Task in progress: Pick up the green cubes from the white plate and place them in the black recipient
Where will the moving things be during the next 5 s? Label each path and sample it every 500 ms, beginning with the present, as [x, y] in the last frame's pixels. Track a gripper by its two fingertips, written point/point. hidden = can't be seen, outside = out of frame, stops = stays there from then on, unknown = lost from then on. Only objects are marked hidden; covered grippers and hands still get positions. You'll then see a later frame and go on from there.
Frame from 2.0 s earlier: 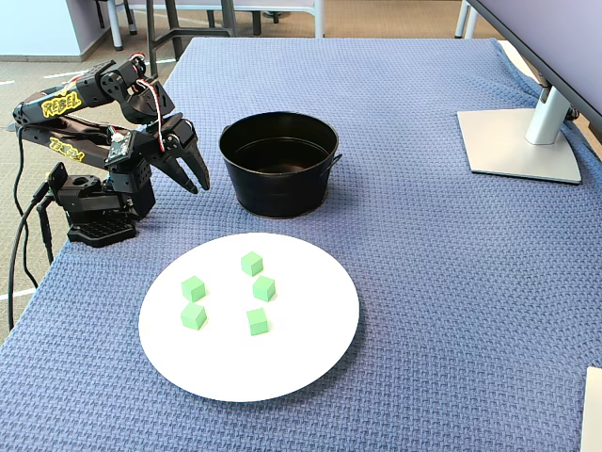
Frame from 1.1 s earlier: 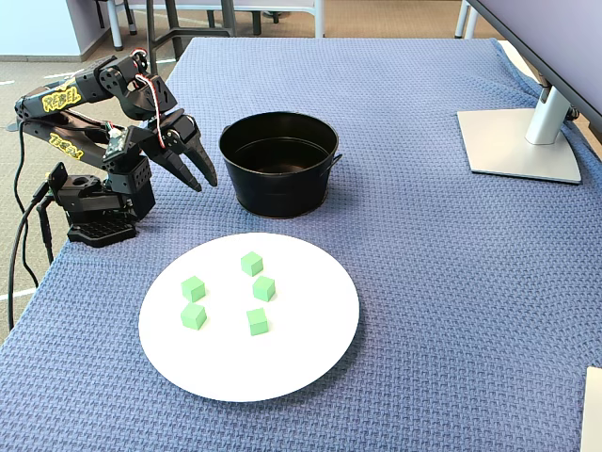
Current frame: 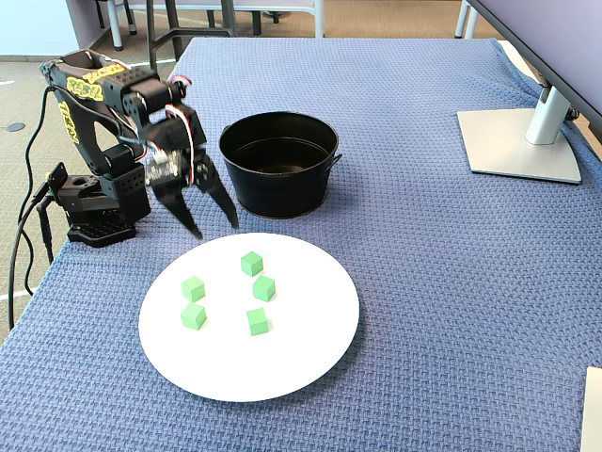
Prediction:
small green cube: [251, 264] [251, 264] [251, 264] [252, 260] [253, 240] [254, 209] [248, 135] [273, 146] hidden hidden hidden
gripper: [205, 241]/[224, 235] [212, 275]/[235, 265] [239, 264]/[258, 253] [244, 268]/[260, 258] [248, 276]/[253, 272] [241, 217]/[245, 215] [248, 143]/[251, 141] [271, 152]/[274, 150] [265, 135]/[285, 121] [237, 174]/[237, 174] [236, 266]/[241, 266]

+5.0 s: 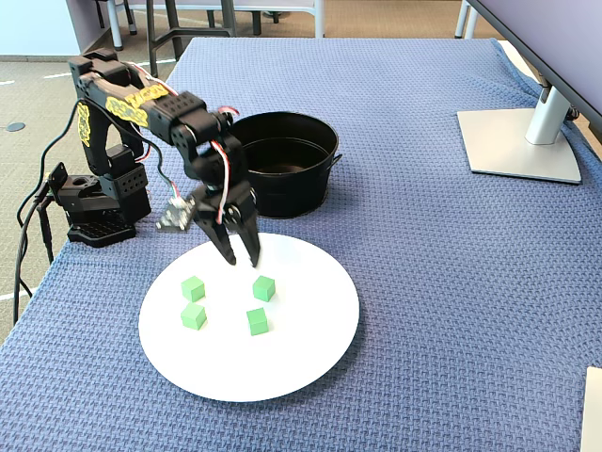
small green cube: [263, 288] [263, 288] [263, 288] [260, 287] [244, 237] [261, 129] [279, 170] hidden hidden hidden hidden
gripper: [236, 266]/[241, 266] [246, 292]/[264, 295] [252, 293]/[269, 295] [254, 292]/[257, 292] [241, 251]/[244, 252] [260, 134]/[263, 133] [264, 141]/[281, 131] [249, 152]/[261, 146] [232, 279]/[248, 275] [240, 309]/[266, 299] [240, 325]/[265, 313]

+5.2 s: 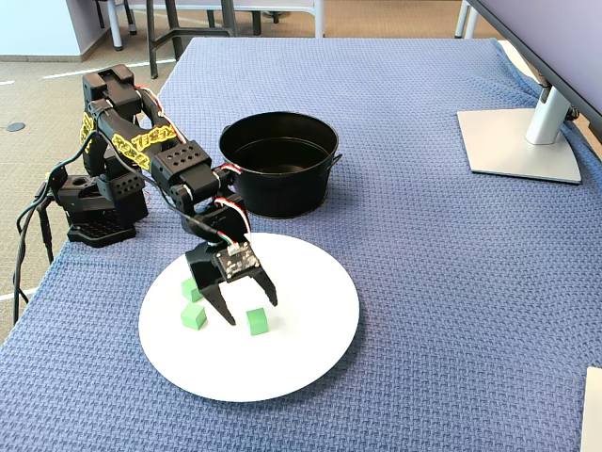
small green cube: [257, 321] [257, 321] [252, 323] [233, 267] [246, 156] hidden hidden [270, 177] stops
gripper: [238, 327]/[264, 316] [246, 338]/[268, 328] [245, 337]/[256, 333] [235, 292]/[239, 291] [249, 150]/[251, 148] [253, 141]/[262, 135] [242, 136]/[245, 133] [218, 228]/[219, 228] [207, 269]/[223, 259] [191, 285]/[211, 273] [184, 301]/[205, 289]

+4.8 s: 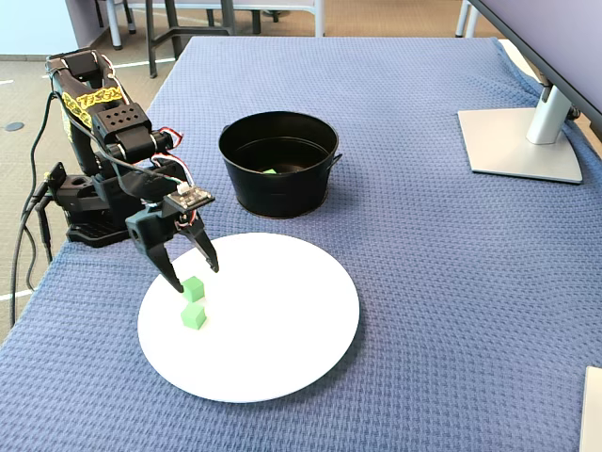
small green cube: [193, 289] [193, 289] [201, 272] [210, 255] [228, 223] [247, 190] [258, 170] stops
gripper: [185, 294]/[207, 283] [183, 305]/[203, 293] [186, 302]/[189, 300] [204, 264]/[207, 262] [253, 164]/[256, 162] [266, 136]/[276, 130] [257, 146]/[261, 143] [213, 257]/[213, 257] [191, 287]/[191, 287] [191, 306]/[197, 307] [190, 304]/[200, 305]

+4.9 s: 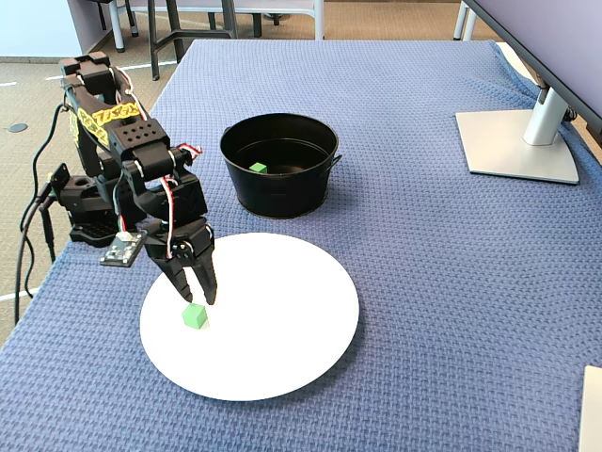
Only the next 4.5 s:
small green cube: [194, 316] [194, 316] [194, 316] [193, 316] [191, 305] [204, 236] [251, 136] hidden hidden [267, 177]
gripper: [191, 305]/[198, 306] [188, 299]/[200, 300] [188, 306]/[201, 308] [184, 318]/[197, 320] [186, 319]/[189, 320] [198, 240]/[201, 240] [253, 131]/[255, 130] [254, 134]/[272, 121] [203, 139]/[203, 139] [188, 179]/[188, 179]

